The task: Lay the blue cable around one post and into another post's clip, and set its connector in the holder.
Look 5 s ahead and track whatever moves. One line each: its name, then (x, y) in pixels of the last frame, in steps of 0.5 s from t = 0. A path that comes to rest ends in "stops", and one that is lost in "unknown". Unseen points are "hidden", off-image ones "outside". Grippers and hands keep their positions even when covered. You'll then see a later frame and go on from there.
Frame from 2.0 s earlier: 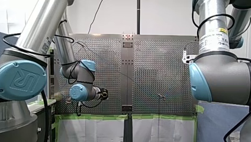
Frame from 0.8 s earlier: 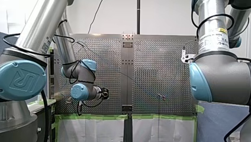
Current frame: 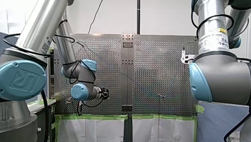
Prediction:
robot's left gripper: (107, 94) (107, 94) (107, 94) (107, 94) (107, 94) (108, 94) (108, 94) (110, 87) (109, 86) stops
robot's right gripper: (186, 60) (187, 60) (187, 60) (189, 60) (195, 61) (197, 59) (191, 56) (183, 62) (173, 64) (162, 69) (153, 71)

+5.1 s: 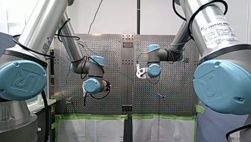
robot's left gripper: (107, 86) (107, 86) (105, 86) (101, 85) stops
robot's right gripper: (151, 73) (142, 78) (132, 82) (134, 83) stops

